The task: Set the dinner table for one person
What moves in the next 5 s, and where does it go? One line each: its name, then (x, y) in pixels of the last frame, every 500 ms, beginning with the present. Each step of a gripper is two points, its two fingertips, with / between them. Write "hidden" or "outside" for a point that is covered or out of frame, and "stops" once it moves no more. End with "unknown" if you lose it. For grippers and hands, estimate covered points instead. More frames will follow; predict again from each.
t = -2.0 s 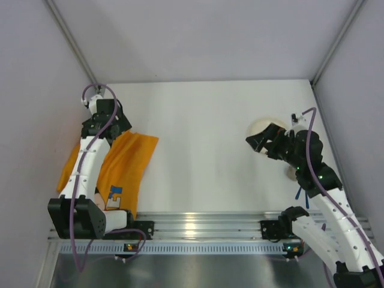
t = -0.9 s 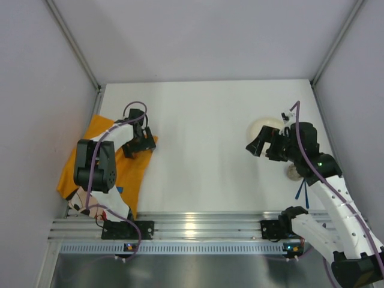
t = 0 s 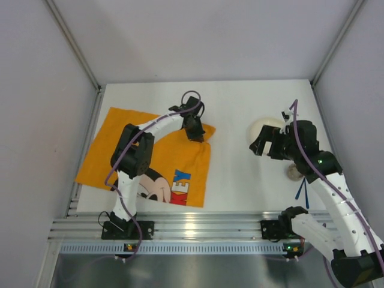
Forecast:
orange Mickey Mouse placemat: (148, 156) (187, 150) (197, 147) (197, 147) (196, 150) (193, 154) stops
cream round plate: (268, 136) (268, 136) (278, 136) (279, 136) (278, 135) (274, 132) (262, 126) (235, 121) (202, 141) (196, 155) (196, 155)
robot's left gripper: (202, 141)/(202, 141) (237, 134)/(237, 134) (235, 126)/(246, 112) (171, 135)/(189, 127) (159, 160)/(178, 156) (157, 171)/(176, 167) (158, 151)/(178, 147) (152, 149)/(173, 145) (145, 151)/(167, 146) (144, 152)/(166, 146) (134, 165)/(156, 160)
robot's right gripper: (251, 146)/(272, 149) (258, 149)/(280, 152) (260, 146)/(282, 149) (279, 135)/(298, 147) (280, 142)/(297, 154) (285, 144)/(291, 149) (286, 137)/(287, 138) (257, 124)/(258, 124) (219, 151)/(220, 151) (210, 151)/(222, 153) (249, 136)/(265, 143)

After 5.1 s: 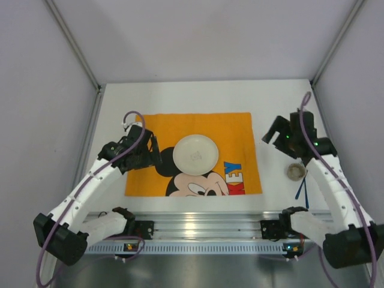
small beige cup: (295, 172) (295, 172) (295, 171) (292, 167) (263, 137) (239, 121) (230, 126) stops
blue fork: (305, 183) (305, 183) (305, 183) (305, 183) hidden hidden hidden (305, 183) (305, 183) (303, 183) (296, 178)
robot's left gripper: (135, 166)/(157, 161) (145, 174)/(167, 171) (142, 171)/(164, 168) (142, 170)/(164, 166) (143, 164)/(165, 161) (139, 156)/(161, 150) (134, 159)/(157, 154) (138, 171)/(160, 168) (144, 166)/(166, 165) (145, 164)/(167, 162) (146, 164)/(168, 160)
robot's right gripper: (263, 139)/(282, 149) (294, 167)/(309, 181) (299, 172)/(307, 180) (299, 174)/(299, 174) (279, 133)/(280, 133) (243, 128)/(243, 128) (228, 126)/(245, 134) (297, 138)/(313, 154) (308, 166)/(318, 178) (305, 176)/(309, 181) (307, 177)/(308, 178)

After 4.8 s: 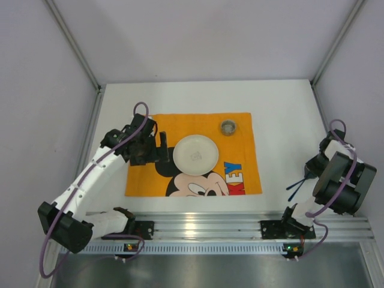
blue fork: (301, 184) (289, 172) (267, 164) (198, 151) (152, 151) (152, 158) stops
blue spoon: (307, 178) (299, 171) (297, 169) (297, 169) (297, 169) (297, 169) (297, 169) (297, 169) (297, 169) (297, 169) (290, 155)
robot's left gripper: (146, 163)/(168, 160) (146, 163)/(168, 160) (148, 162)/(170, 159) (134, 162)/(157, 158) (119, 164)/(143, 157) (114, 165)/(138, 159) (114, 165)/(139, 159) (125, 169)/(149, 165) (128, 168)/(151, 163) (125, 170)/(148, 164) (128, 167)/(151, 163)
robot's right gripper: (307, 178)/(308, 178) (302, 169)/(302, 170) (273, 156)/(273, 156) (204, 134)/(205, 135) (148, 148)/(149, 148) (150, 150)/(155, 152) (153, 140)/(161, 142) (285, 129)/(294, 140) (297, 159)/(305, 170) (297, 168)/(299, 171) (294, 161)/(294, 161)

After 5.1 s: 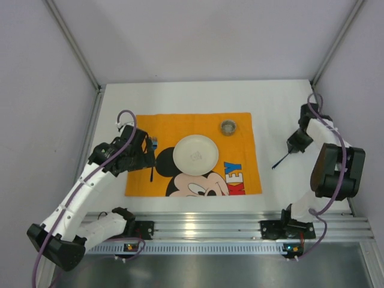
blue spoon: (289, 153) (256, 158) (233, 163) stops
robot's left gripper: (128, 167)/(152, 162) (130, 165)/(153, 161) (124, 166)/(148, 162) (120, 167)/(144, 163) (123, 150)/(146, 148) (127, 161)/(148, 161) (122, 142)/(141, 139) stops
robot's right gripper: (290, 152)/(291, 153) (247, 144)/(248, 144) (233, 159)/(234, 159) (224, 155)/(237, 155) (236, 128)/(260, 130) (242, 149)/(264, 149) (235, 150)/(257, 150) (240, 147)/(263, 144) (256, 132)/(277, 131) (261, 124)/(283, 123) (259, 123)/(280, 122)

